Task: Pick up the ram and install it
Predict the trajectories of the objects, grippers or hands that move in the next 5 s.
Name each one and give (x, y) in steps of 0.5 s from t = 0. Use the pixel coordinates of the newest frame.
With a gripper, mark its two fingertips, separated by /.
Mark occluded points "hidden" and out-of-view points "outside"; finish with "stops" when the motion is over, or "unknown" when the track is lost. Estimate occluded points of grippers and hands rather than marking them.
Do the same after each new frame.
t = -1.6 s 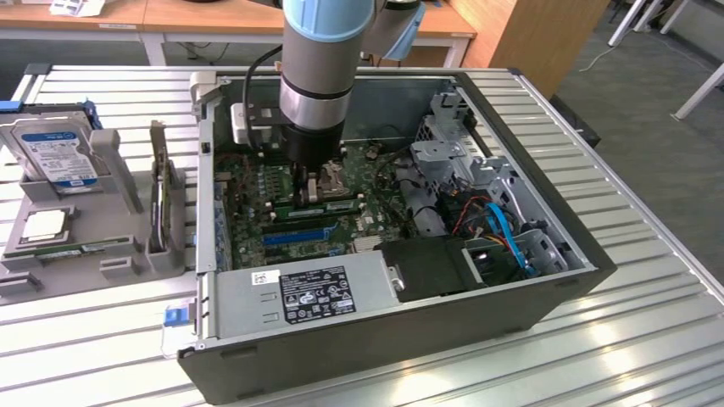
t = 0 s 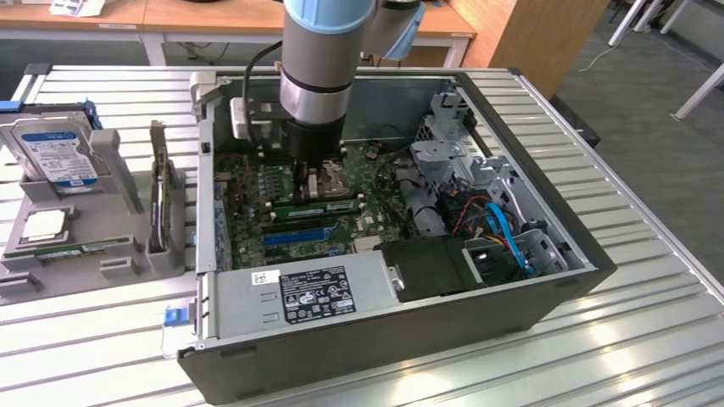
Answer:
gripper: (302, 203)/(302, 200) (302, 201)/(302, 198) (302, 198)/(302, 195) (302, 196)/(302, 192) (302, 193)/(302, 190) (302, 193)/(302, 190) (304, 193)/(304, 189) (307, 192)/(307, 189) (311, 192)/(311, 189) (316, 192)/(316, 188) (320, 191)/(320, 188)

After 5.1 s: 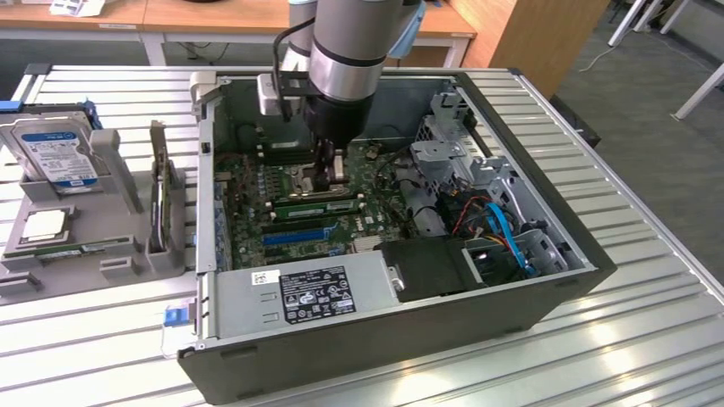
gripper: (321, 191)/(321, 188) (322, 191)/(322, 188) (323, 191)/(323, 188) (324, 191)/(324, 188) (325, 191)/(325, 188) (325, 187)/(325, 184) (326, 182)/(326, 178) (328, 175)/(328, 172) (329, 169)/(329, 165) (330, 162)/(330, 159) (331, 157)/(331, 154)

